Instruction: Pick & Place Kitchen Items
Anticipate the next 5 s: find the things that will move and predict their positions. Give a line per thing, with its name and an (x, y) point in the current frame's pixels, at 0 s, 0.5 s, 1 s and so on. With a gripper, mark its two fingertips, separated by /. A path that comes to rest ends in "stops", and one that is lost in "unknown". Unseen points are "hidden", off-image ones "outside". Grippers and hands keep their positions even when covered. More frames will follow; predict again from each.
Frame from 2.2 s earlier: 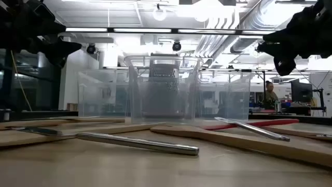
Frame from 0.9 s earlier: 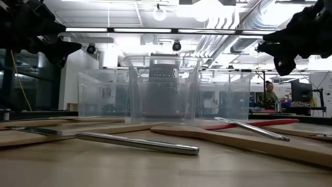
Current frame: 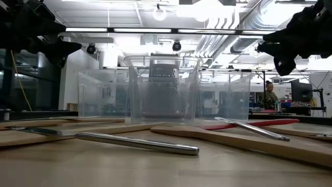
robot's left gripper: (80, 46)/(65, 29) (80, 46)/(65, 29) (80, 46)/(65, 29) (83, 29)/(68, 7) (84, 45)/(74, 26) (79, 66)/(76, 54) (56, 92)/(46, 86) (52, 108)/(37, 109) (53, 121)/(37, 124) (49, 124)/(37, 126) (47, 128)/(38, 130)

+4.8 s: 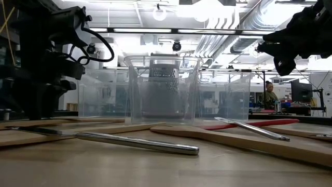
silver table knife: (46, 120) (46, 120) (46, 120) (46, 120) (43, 118) (37, 114) (62, 85) (88, 56) (102, 52) (105, 70) (105, 79)
robot's left gripper: (49, 125)/(40, 126) (48, 129)/(38, 131) (49, 129)/(42, 131) (47, 130)/(45, 130) (43, 128)/(40, 129) (41, 112)/(39, 112) (70, 67)/(70, 66) (98, 47)/(100, 46) (112, 48)/(113, 48) (111, 71)/(112, 70) (109, 79)/(111, 79)

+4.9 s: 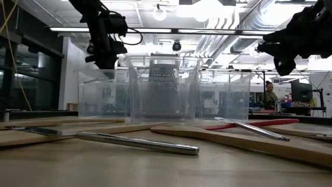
silver table knife: (105, 78) (102, 86) (104, 102) (106, 113) (105, 116) stops
robot's left gripper: (110, 78)/(111, 78) (106, 87)/(107, 87) (106, 92)/(108, 92) (109, 78)/(111, 78) (117, 52)/(117, 52) (120, 43)/(116, 40) (115, 38)/(109, 33) (108, 36)/(97, 28) (117, 43)/(103, 35) (112, 72)/(94, 66) (111, 102)/(82, 99)

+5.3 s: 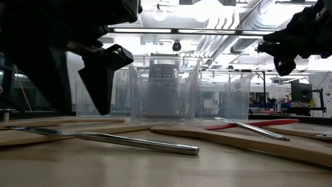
silver table knife: (104, 139) (104, 138) (104, 138) (105, 138) (108, 137) (109, 132) (110, 127) (113, 94) (119, 38) (114, 27) (115, 40)
robot's left gripper: (108, 113)/(74, 113) (110, 134)/(77, 144) (84, 141)/(50, 148) (82, 142)/(56, 148) (77, 144)/(64, 147) (75, 144)/(63, 147) (77, 133)/(66, 135) (88, 104)/(77, 103) (108, 44)/(104, 40) (111, 31)/(111, 29) (108, 40)/(109, 40)

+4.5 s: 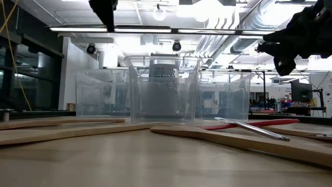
silver table knife: (114, 26) (115, 40) (116, 54) (116, 72) (116, 81) (116, 85) (117, 89) (116, 94) (116, 102) (115, 110) (114, 115)
robot's left gripper: (112, 32)/(111, 29) (107, 41)/(109, 40) (109, 54)/(112, 55) (111, 71)/(114, 72) (110, 79)/(113, 80) (110, 84)/(112, 85) (110, 89)/(113, 90) (109, 89)/(113, 90) (110, 82)/(114, 82) (111, 58)/(115, 58) (122, 43)/(125, 41)

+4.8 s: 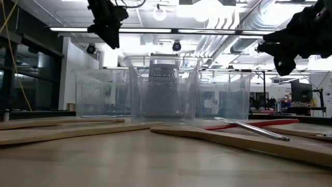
robot's left gripper: (114, 48)/(117, 47) (126, 36)/(128, 33) (125, 17)/(123, 11) (114, 12)/(110, 3) stops
robot's right gripper: (263, 41)/(259, 49) (263, 41)/(259, 49) (263, 41)/(259, 49) (263, 41)/(259, 49) (263, 41)/(259, 49) (263, 41)/(259, 49) (263, 41)/(259, 49) (264, 32)/(259, 41) (260, 26)/(256, 35) (266, 25)/(263, 33) (260, 13)/(257, 22)

